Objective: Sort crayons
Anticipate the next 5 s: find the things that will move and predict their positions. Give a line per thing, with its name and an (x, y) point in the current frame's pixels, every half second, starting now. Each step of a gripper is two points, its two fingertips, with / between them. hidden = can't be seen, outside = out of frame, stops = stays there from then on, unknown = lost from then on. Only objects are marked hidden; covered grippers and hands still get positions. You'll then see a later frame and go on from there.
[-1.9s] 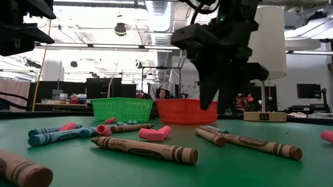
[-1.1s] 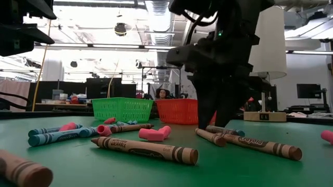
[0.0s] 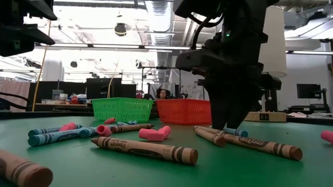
blue crayon: (229, 131) (235, 131) (225, 98) (198, 58) (159, 36) (151, 49) (129, 74) hidden hidden hidden hidden
robot's left gripper: (55, 36)/(56, 14) (55, 36)/(55, 14) (55, 37)/(56, 15) (57, 37)/(58, 16) (60, 37)/(61, 16) (67, 37)/(70, 18) (68, 42)/(73, 24) (67, 44)/(71, 26) (66, 45)/(71, 27) (66, 45)/(71, 27) (62, 47)/(67, 28)
robot's right gripper: (227, 139)/(239, 139) (237, 139)/(237, 139) (220, 105)/(220, 105) (199, 54)/(199, 54) (151, 34)/(151, 34) (151, 46)/(151, 46) (130, 75)/(130, 75) (122, 90)/(123, 90) (123, 80)/(129, 85) (149, 48)/(158, 54) (131, 89)/(142, 94)

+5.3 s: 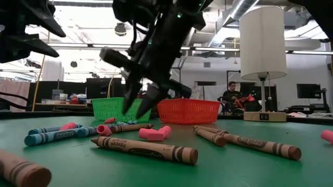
blue crayon: (96, 130) (95, 130) (95, 130) (95, 130) (95, 130) (96, 130) (114, 128) (125, 127) stops
blue crayon: (122, 125) (110, 125) (99, 125) stops
blue crayon: (56, 136) (52, 135) (49, 135) stops
blue crayon: (131, 124) (119, 123) (106, 123) stops
brown crayon: (131, 128) (131, 128) (131, 128) (131, 128) (131, 128) (132, 128) (148, 126) (159, 125) stops
pink eraser cap: (104, 130) (105, 130) (105, 130) (106, 130) (106, 130) (107, 130) (134, 128) (152, 126) stops
robot's left gripper: (60, 49)/(65, 31) (60, 50)/(64, 31) (53, 59)/(57, 41) (80, 67)/(70, 54) (103, 96)/(85, 95) (100, 132)/(80, 135) (89, 135)/(85, 135) (127, 100)/(125, 100) (142, 83)/(138, 81) (143, 110)/(130, 110) (123, 137)/(120, 138)
robot's right gripper: (128, 112)/(140, 115) (128, 121)/(140, 124) (112, 70)/(124, 76) outside outside outside outside outside outside outside outside

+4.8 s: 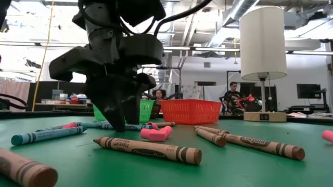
blue crayon: (125, 127) (128, 123) (142, 59) hidden hidden hidden hidden hidden hidden (130, 22) (130, 45)
robot's left gripper: (131, 134)/(120, 136) (125, 132)/(125, 133) (150, 56)/(150, 56) outside outside outside outside outside outside outside (108, 9)/outside
robot's right gripper: outside outside outside outside outside outside outside outside outside outside (123, 67)/(123, 67)

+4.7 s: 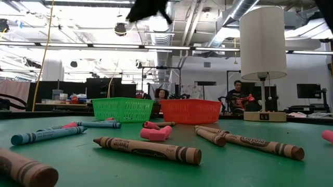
blue crayon: (130, 22) (129, 60) (129, 99) hidden hidden hidden hidden hidden hidden hidden hidden
blue crayon: (98, 125) (98, 125) (98, 125) (98, 125) (98, 125) (98, 125) (97, 125) (118, 86) (139, 48) hidden hidden
robot's left gripper: outside (100, 18)/(106, 8) (95, 26)/(101, 17) (96, 30)/(96, 21) (127, 74)/(121, 69) (115, 119)/(105, 120) (100, 134)/(97, 135) (113, 115)/(113, 115) (152, 20)/(152, 19) outside outside
robot's right gripper: (130, 22)/(130, 22) (126, 87)/(127, 87) (127, 94)/(134, 97) (170, 11)/(175, 19) outside outside outside outside outside outside outside

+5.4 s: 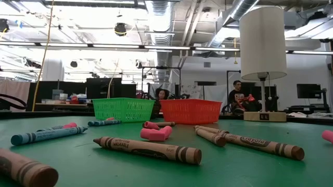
blue crayon: (48, 135) (48, 135) (48, 135) (48, 135) (48, 135) (48, 135) (48, 135) (48, 135) (48, 135) (48, 135) (57, 135)
robot's left gripper: outside outside outside outside outside (104, 22)/(110, 14) (95, 28)/(100, 21) (72, 58)/(77, 50) (80, 83)/(64, 80) (90, 97)/(66, 97) (76, 134)/(48, 138)
robot's right gripper: outside outside outside outside outside (128, 69)/(128, 69) (127, 89)/(132, 91) (168, 27)/(172, 32) outside outside outside

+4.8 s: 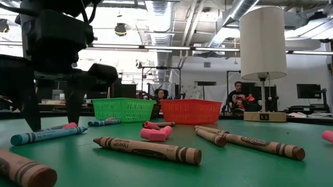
blue crayon: (55, 130) (59, 131) (79, 111) (103, 82) hidden hidden hidden hidden hidden hidden (131, 76)
blue crayon: (48, 135) (71, 136) (102, 138) stops
pink eraser cap: (69, 127) (76, 128) (101, 127) (121, 125) stops
robot's left gripper: (76, 125)/(45, 127) (52, 140)/(50, 141) (84, 120)/(83, 120) (137, 33)/(137, 33) outside outside outside outside (139, 15)/(143, 9) (98, 45)/(100, 40) (85, 44)/(87, 38)
robot's right gripper: outside outside outside outside outside outside outside outside outside (139, 34)/(139, 34) (126, 87)/(126, 87)

